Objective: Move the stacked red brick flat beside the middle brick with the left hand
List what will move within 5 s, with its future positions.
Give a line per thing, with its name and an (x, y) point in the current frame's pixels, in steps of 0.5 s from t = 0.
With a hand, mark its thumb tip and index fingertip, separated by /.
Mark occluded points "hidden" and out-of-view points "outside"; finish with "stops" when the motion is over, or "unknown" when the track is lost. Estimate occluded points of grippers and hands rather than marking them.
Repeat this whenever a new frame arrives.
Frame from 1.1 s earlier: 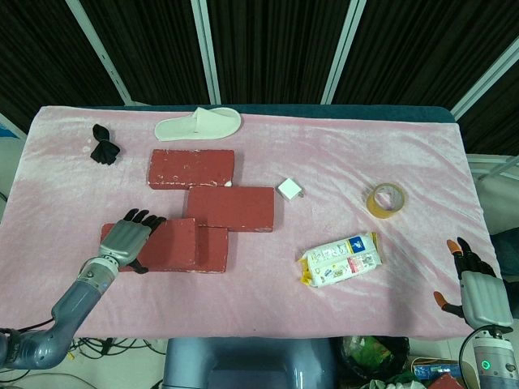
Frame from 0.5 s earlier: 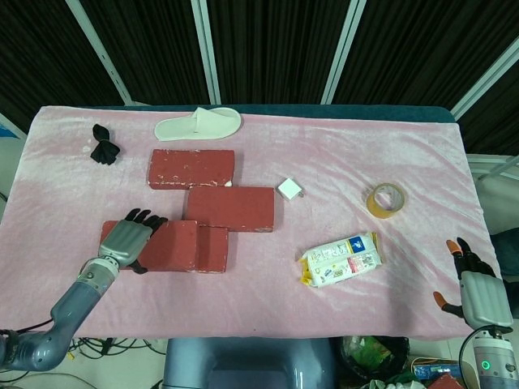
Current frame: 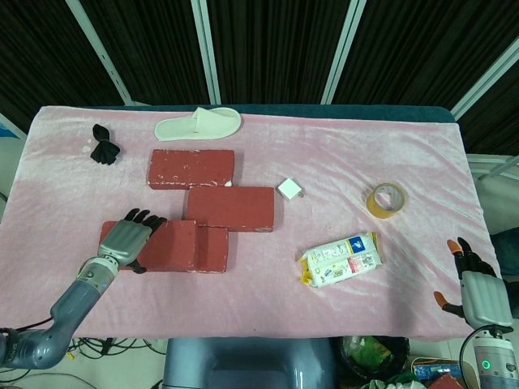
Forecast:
red brick: (147, 246) (144, 229) (124, 191) (123, 189) (126, 195) (131, 199) (134, 201) (135, 203) (136, 203) (138, 204) (140, 204)
left robot hand: (146, 270)/(167, 220) (144, 254)/(164, 203) (124, 216)/(144, 165) (123, 213)/(142, 163) (124, 218)/(143, 170) (128, 222)/(148, 175) (131, 223)/(152, 177) (133, 224)/(153, 179) (134, 225)/(154, 179) (137, 225)/(156, 180) (139, 225)/(159, 180)

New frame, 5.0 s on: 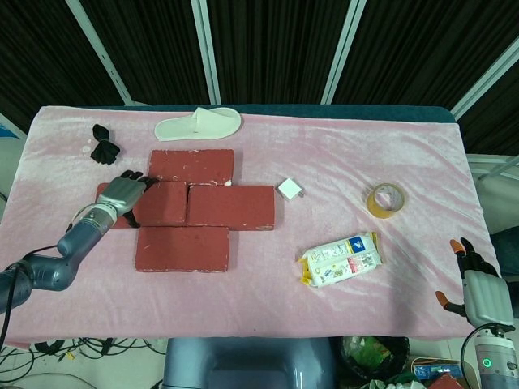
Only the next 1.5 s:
left robot hand: (139, 225)/(159, 180) (140, 226)/(159, 179) (139, 226)/(157, 177) (95, 244)/(102, 186)

